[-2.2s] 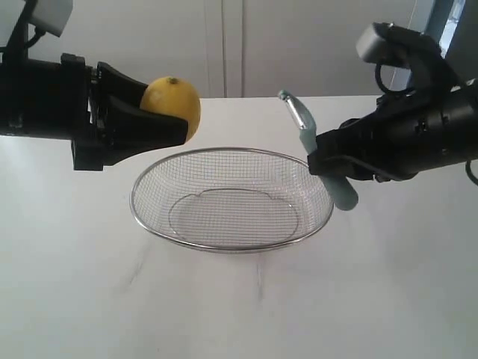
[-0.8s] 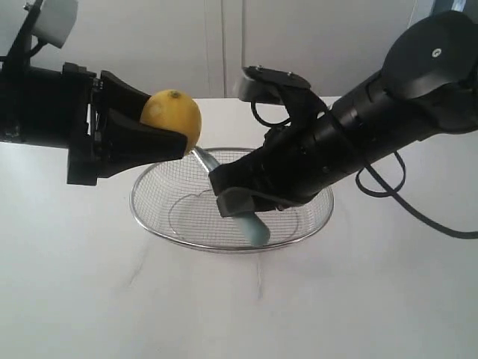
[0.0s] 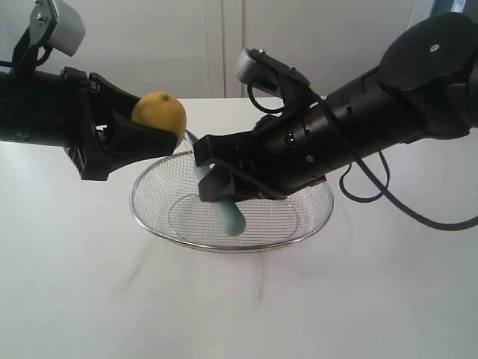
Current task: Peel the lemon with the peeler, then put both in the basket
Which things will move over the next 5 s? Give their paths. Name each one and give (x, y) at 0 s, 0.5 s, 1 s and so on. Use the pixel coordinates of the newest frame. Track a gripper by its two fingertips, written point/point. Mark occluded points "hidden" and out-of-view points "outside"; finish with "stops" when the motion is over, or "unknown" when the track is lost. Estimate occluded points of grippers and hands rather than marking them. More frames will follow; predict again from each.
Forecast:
yellow lemon: (158, 120) (161, 126) (163, 131) stops
teal peeler: (210, 179) (210, 182) (210, 182) (211, 174) (212, 164) (216, 149) (238, 110) (277, 129) (250, 167) (214, 196) (209, 185)
robot's left gripper: (156, 116)/(177, 143) (160, 124)/(182, 150) (161, 128)/(182, 153) stops
robot's right gripper: (201, 192)/(219, 195) (199, 194)/(218, 197) (199, 194)/(218, 197) (200, 182)/(219, 184) (202, 173)/(220, 176) (206, 163)/(225, 165) (225, 129)/(245, 129) (276, 138)/(296, 135) (242, 201)/(260, 200) (202, 210)/(221, 210) (199, 200)/(218, 199)

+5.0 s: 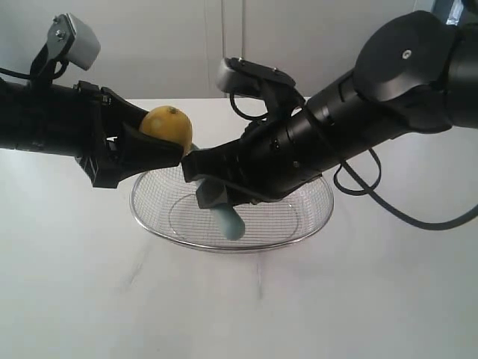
teal peeler: (209, 185) (211, 178) (212, 174) (215, 161) (217, 157) (219, 153) (218, 147) (219, 135) (230, 118) (255, 113) (226, 177)
robot's right gripper: (199, 200)/(218, 199) (199, 194)/(218, 193) (200, 192)/(219, 191) (203, 176)/(223, 175) (207, 161)/(227, 160) (211, 149)/(231, 148) (210, 159)/(229, 159) (208, 142)/(227, 142) (217, 121)/(238, 121) (259, 109)/(280, 106) (219, 182)/(238, 180)

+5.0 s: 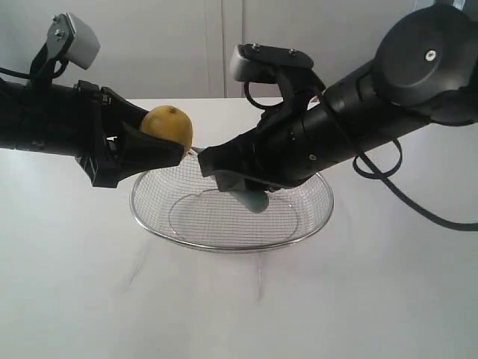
teal peeler: (226, 177) (217, 169) (219, 152) (223, 135) (226, 111) (296, 66) (261, 120) (262, 145) (262, 169) (263, 193) (263, 206)
robot's right gripper: (219, 182)/(238, 180) (209, 169)/(229, 168) (210, 160)/(230, 160) (214, 144)/(234, 144) (220, 115)/(241, 115) (298, 84)/(318, 69) (258, 133)/(275, 122) (247, 157)/(263, 150) (247, 182)/(262, 175) (256, 203)/(271, 196) (259, 220)/(274, 214)

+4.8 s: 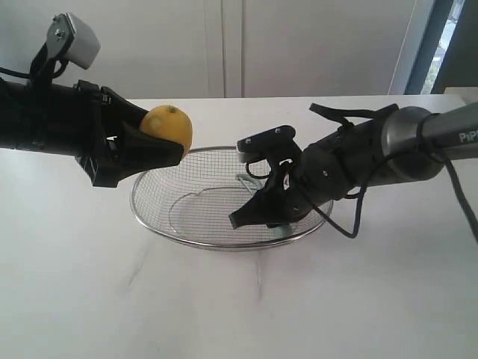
yellow lemon: (166, 132) (166, 132) (166, 132) (167, 112) (181, 108) (187, 156) (190, 169) (193, 182) (204, 193) (220, 203) (220, 203)
teal peeler: (265, 204) (259, 209) (248, 207) (248, 207) (248, 207) (248, 207) (248, 207) (248, 207) (250, 206) (252, 205) (254, 205)
robot's left gripper: (163, 129)/(184, 154) (163, 129)/(184, 154) (164, 129)/(184, 154) (150, 99)/(178, 120) (178, 118)/(203, 133) (184, 158)/(207, 172) (192, 177)/(213, 189) (192, 189)/(213, 201) (192, 190)/(213, 201) (194, 188)/(217, 201) (176, 116)/(178, 117)
robot's right gripper: (258, 217)/(273, 211) (257, 223)/(278, 214) (287, 110)/(316, 94) (406, 64)/(406, 63) (418, 56)/(418, 55) (420, 55)/(420, 55) (425, 55)/(425, 55) (425, 55)/(425, 54) stops

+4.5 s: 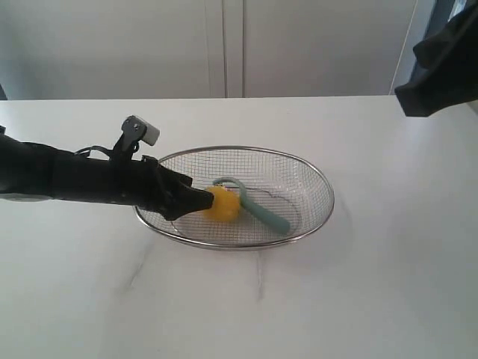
robot's left gripper: (194, 188)/(217, 201) (176, 116)/(178, 117) (62, 123)/(64, 125) (36, 118)/(38, 120) (26, 111)/(28, 113) outside outside outside outside outside outside

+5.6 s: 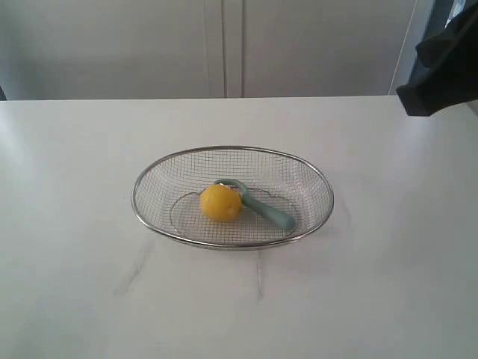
robot's right gripper: (428, 54)/(428, 53) (428, 54)/(428, 53) (440, 62)/(440, 62) outside outside outside outside outside stops

